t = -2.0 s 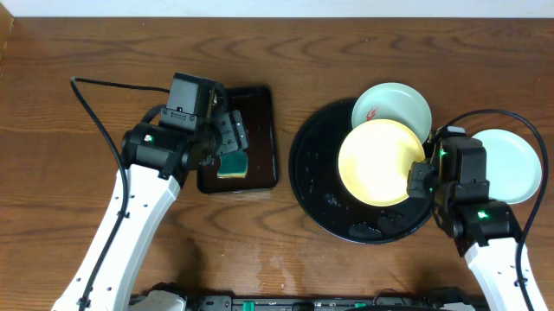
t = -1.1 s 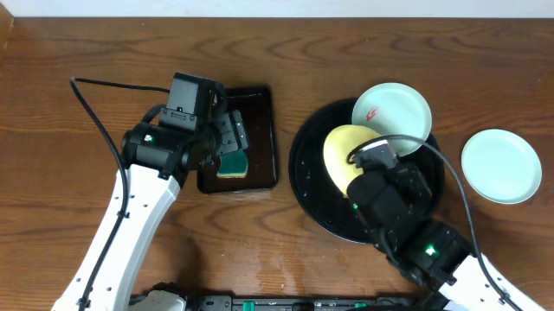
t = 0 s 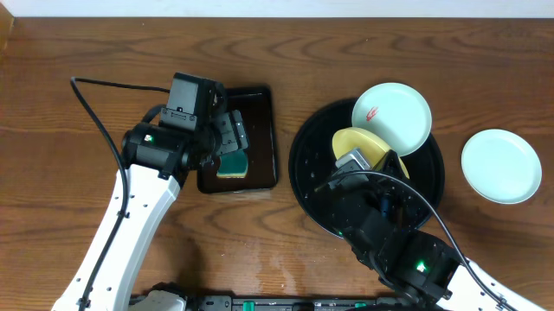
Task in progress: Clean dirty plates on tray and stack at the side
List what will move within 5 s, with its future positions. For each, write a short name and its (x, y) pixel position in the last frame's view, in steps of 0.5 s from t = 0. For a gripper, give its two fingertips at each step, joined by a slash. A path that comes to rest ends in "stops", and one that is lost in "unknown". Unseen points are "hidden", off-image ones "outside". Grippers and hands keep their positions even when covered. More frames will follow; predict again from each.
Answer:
yellow plate: (370, 162) (370, 162) (371, 150) (376, 149) (407, 140) (462, 141) (495, 161) (502, 165) stops
pale green plate: (391, 119) (391, 119) (391, 119) (391, 119) (391, 119) (391, 119) (391, 119) (391, 119) (390, 119) (386, 124) (378, 152)
robot's right gripper: (392, 153)/(392, 153) (392, 153)/(392, 153) (395, 145)/(395, 145) (395, 143)/(395, 143) (410, 148)/(410, 148) (517, 168)/(517, 168) (530, 182)/(536, 198) (424, 133)/(442, 142) (417, 124)/(443, 130) (422, 131)/(422, 131) (411, 164)/(411, 164)

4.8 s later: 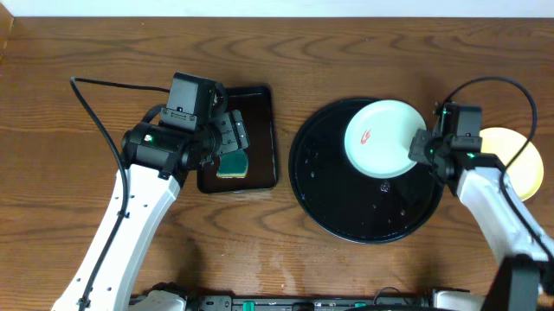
pale green plate: (385, 139) (366, 171) (360, 181) stops
green and yellow sponge: (232, 157) (232, 157) (232, 157) (232, 157) (233, 159) (235, 162) (233, 160) (234, 161) (234, 163) (239, 162) (272, 153)
robot's left gripper: (205, 139)/(241, 129) (205, 139)/(241, 129) (205, 138)/(241, 128) (199, 149)/(236, 141) (233, 168)/(239, 167) (220, 157)/(245, 152) (230, 149)/(232, 148) (216, 150)/(238, 146) (228, 161)/(241, 159) (230, 167)/(232, 166) (255, 141)/(257, 141)
robot's right gripper: (424, 142)/(424, 142) (395, 176)/(401, 176) (379, 166)/(395, 167) (375, 168)/(390, 168) (375, 168)/(390, 169) (375, 168)/(389, 169) (376, 170)/(389, 171) (376, 170)/(389, 171) (375, 170)/(389, 171) (383, 166)/(394, 167) (387, 178)/(399, 179)

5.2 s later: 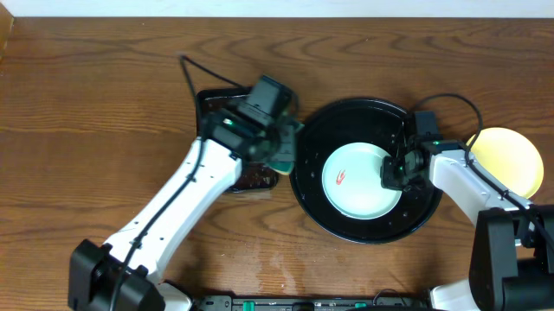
pale green plate: (362, 181) (362, 181) (362, 180) (361, 180) (359, 179) (355, 178) (350, 176) (346, 175) (347, 175) (347, 175) (343, 174)
green and yellow sponge: (285, 149) (309, 157) (326, 163) (333, 168) (340, 172) (337, 172) (333, 171) (330, 171) (336, 177) (342, 183) (324, 165)
robot's left gripper: (280, 145)/(282, 145) (316, 158)/(318, 159) (327, 154)/(329, 155) (348, 163)/(350, 163) (334, 174)/(336, 174) (351, 170)/(353, 170) (352, 184)/(354, 184) (312, 169)/(314, 169) (355, 168)/(357, 168) (350, 183)/(352, 183) (304, 165)/(306, 165)
robot's right gripper: (390, 181)/(392, 181) (388, 184)/(397, 185) (399, 182)/(411, 184) (398, 182)/(398, 182) (397, 183)/(397, 183) (395, 183)/(395, 183) (393, 182)/(393, 182) (384, 183)/(384, 183) (384, 180)/(384, 180) (384, 180)/(384, 180) (379, 182)/(379, 182)

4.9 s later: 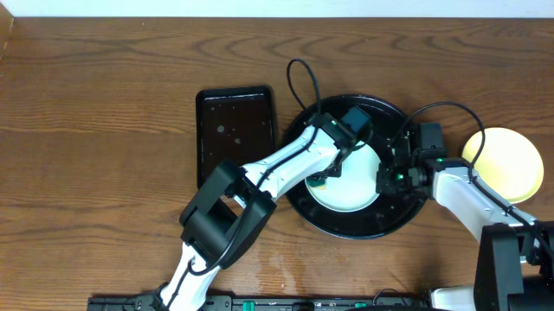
pale green plate: (343, 174) (342, 177) (341, 179) (347, 176) (357, 170) (364, 157) (355, 151) (352, 149) (360, 145) (358, 144) (355, 143)
green and yellow sponge: (325, 167) (320, 161) (274, 141) (241, 138) (237, 153) (235, 162) stops
robot's left gripper: (306, 166)/(307, 167) (312, 163)/(314, 163) (255, 126)/(257, 126) (227, 147)/(238, 145) (203, 134)/(240, 126) (197, 134)/(236, 124) stops
robot's right gripper: (381, 182)/(381, 182) (379, 181)/(379, 181) (379, 182)/(379, 182) (379, 182)/(380, 182) (384, 183)/(384, 183) (411, 152)/(411, 152) (396, 141)/(396, 141) (388, 143)/(388, 143) (395, 142)/(395, 142) stops

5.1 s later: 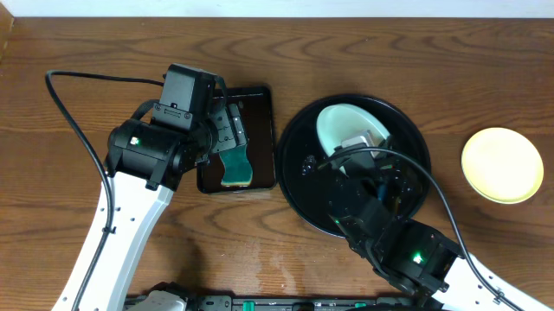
pale green plate: (355, 143) (361, 143) (371, 145) (467, 144) (500, 161) (503, 165) stops
robot's right gripper: (392, 139)/(392, 139) (393, 138)/(393, 138) (409, 149)/(409, 149) (514, 169)/(514, 169) (526, 178)/(533, 195) (478, 116)/(493, 129) (379, 157)/(418, 139) (401, 164)/(452, 150) (406, 186)/(455, 182) (401, 178)/(448, 175) (401, 178)/(448, 175)

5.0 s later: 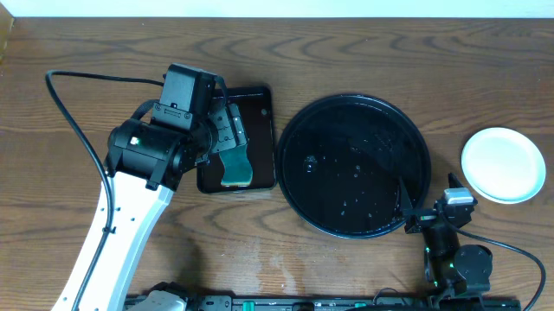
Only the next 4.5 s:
robot's left gripper: (197, 134)/(237, 124) (170, 130)/(212, 121) (136, 174)/(173, 162) (144, 175)/(179, 166) (152, 181)/(185, 172) stops

